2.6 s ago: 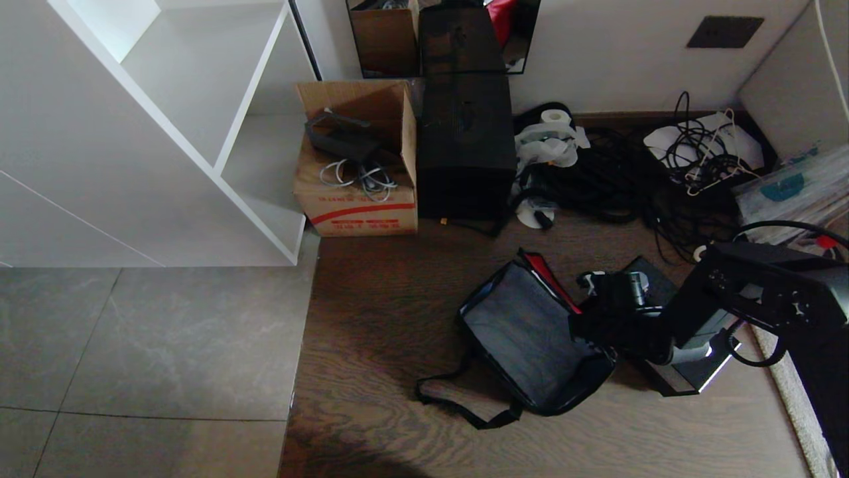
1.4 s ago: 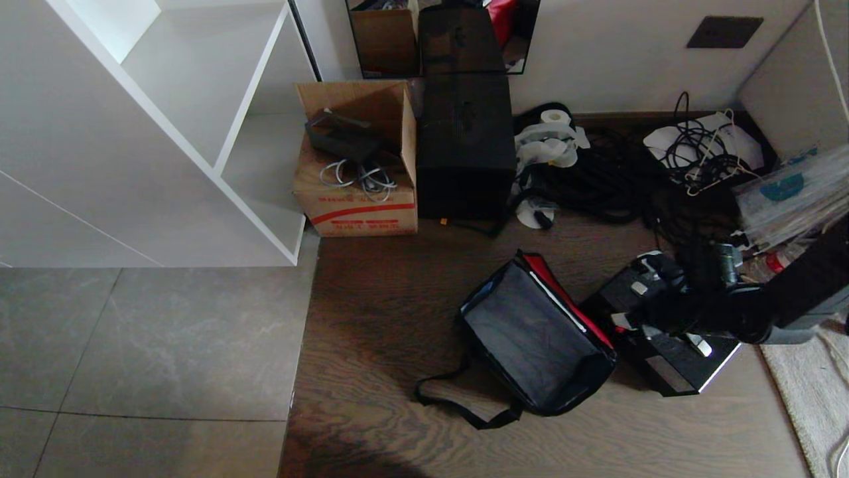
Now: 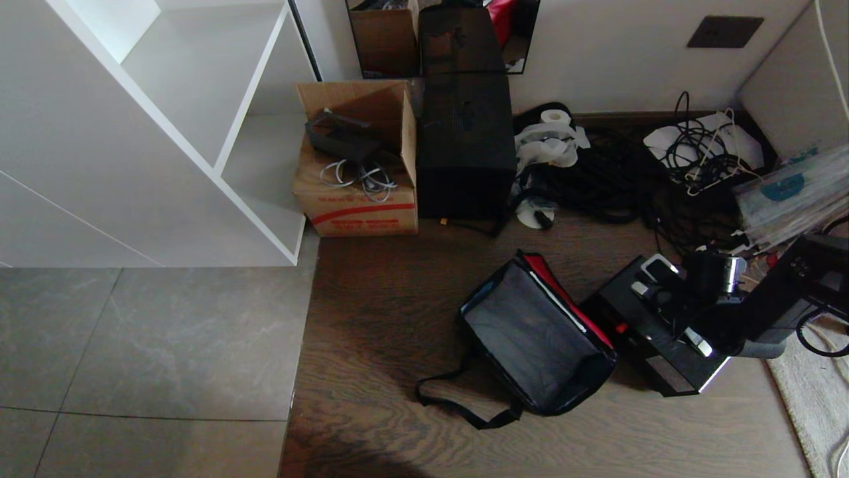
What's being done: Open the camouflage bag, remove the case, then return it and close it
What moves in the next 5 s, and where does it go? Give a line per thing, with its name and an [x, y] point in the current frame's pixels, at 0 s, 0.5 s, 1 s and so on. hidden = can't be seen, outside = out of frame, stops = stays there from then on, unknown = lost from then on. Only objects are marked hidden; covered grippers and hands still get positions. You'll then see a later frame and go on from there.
black case with handle: [659, 325] [659, 325] [659, 325] [659, 325] [659, 325] [665, 320] [668, 319] [668, 319] [669, 320] [685, 314] [702, 305]
robot's right gripper: [691, 291] [695, 296] [678, 299] [677, 297] [685, 296] [709, 282] [724, 275] [736, 289] [731, 295] [731, 293] [750, 278]

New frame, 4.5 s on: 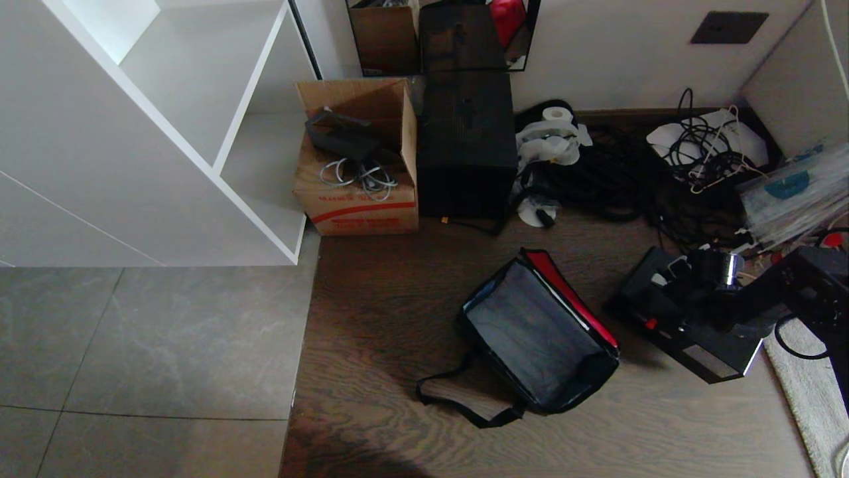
black case with handle: [686, 313] [703, 305] [710, 290] [698, 283] [654, 284] [608, 291] [578, 309] [561, 312] [556, 314] [550, 319] [544, 325]
robot's right gripper: [731, 293] [752, 276] [781, 258] [756, 247] [702, 245] [647, 253] [607, 272] [589, 279] [584, 282] [577, 287] [570, 292]

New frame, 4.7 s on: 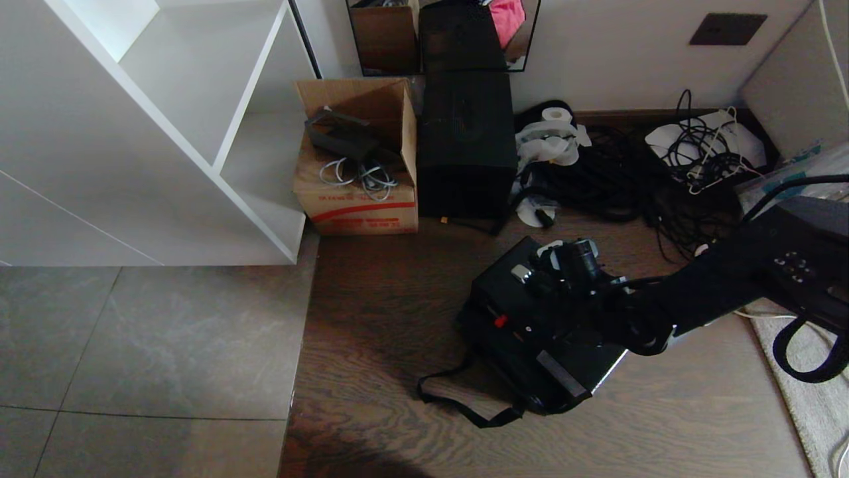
black case with handle: [547, 323] [542, 327] [541, 329] [538, 327] [534, 321] [531, 320] [528, 322] [525, 328] stops
robot's right gripper: [574, 290] [566, 293] [561, 295] [559, 299] [554, 282] [550, 286] [541, 288] [538, 300] [534, 319] [541, 339] [594, 322]

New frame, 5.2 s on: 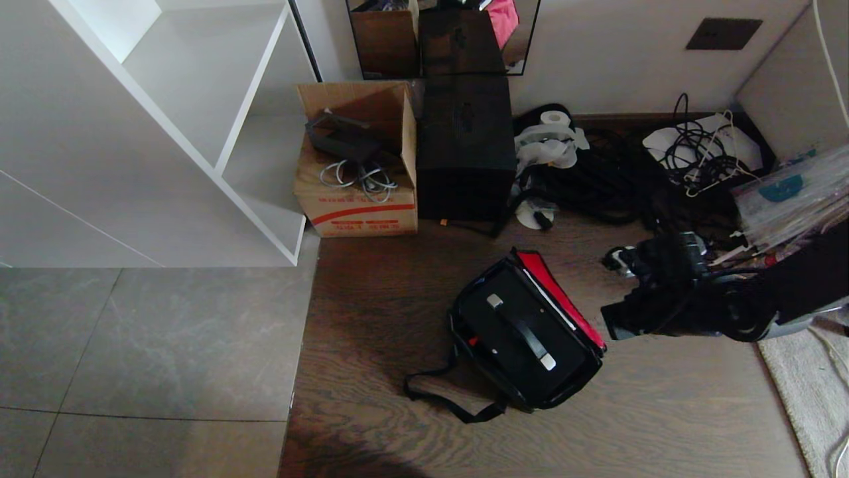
robot's right gripper: [616, 314] [680, 306] [704, 305] [712, 299] [698, 297] [674, 306] [630, 316] [617, 325] [631, 309] [670, 293] [680, 272]

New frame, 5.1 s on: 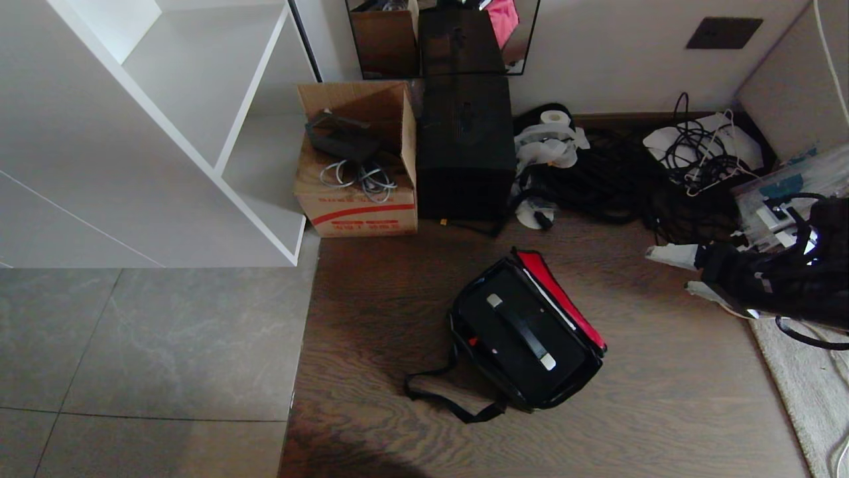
black case with handle: [523, 333] [523, 333] [523, 331] [526, 320] [530, 308] [535, 300] stops
camouflage bag with red-lined lid: [527, 331] [527, 331] [527, 328] [530, 317] [534, 304] [539, 295] stops
robot's right gripper: [682, 269] [686, 265] [685, 271] [685, 273] [686, 272] [688, 276] [707, 278] [701, 302] [658, 305] [629, 299] [623, 298]

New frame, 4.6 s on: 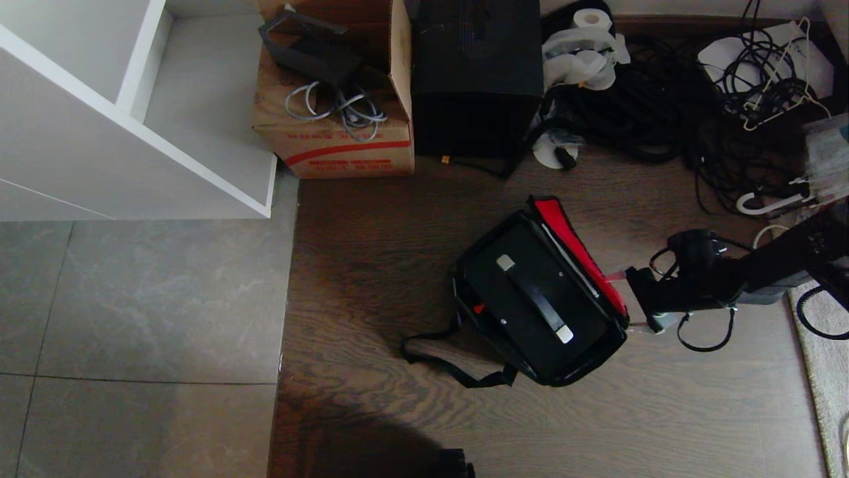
camouflage bag with red-lined lid: [539, 295] [539, 295] [540, 294] [551, 292] [562, 289] [569, 286] [568, 285] [568, 283] [557, 290] [547, 295] [543, 296]
robot's right gripper: [626, 300] [623, 298] [621, 295] [643, 283] [679, 315] [676, 322] [650, 309] [633, 324] [634, 360] [636, 348] [667, 274]

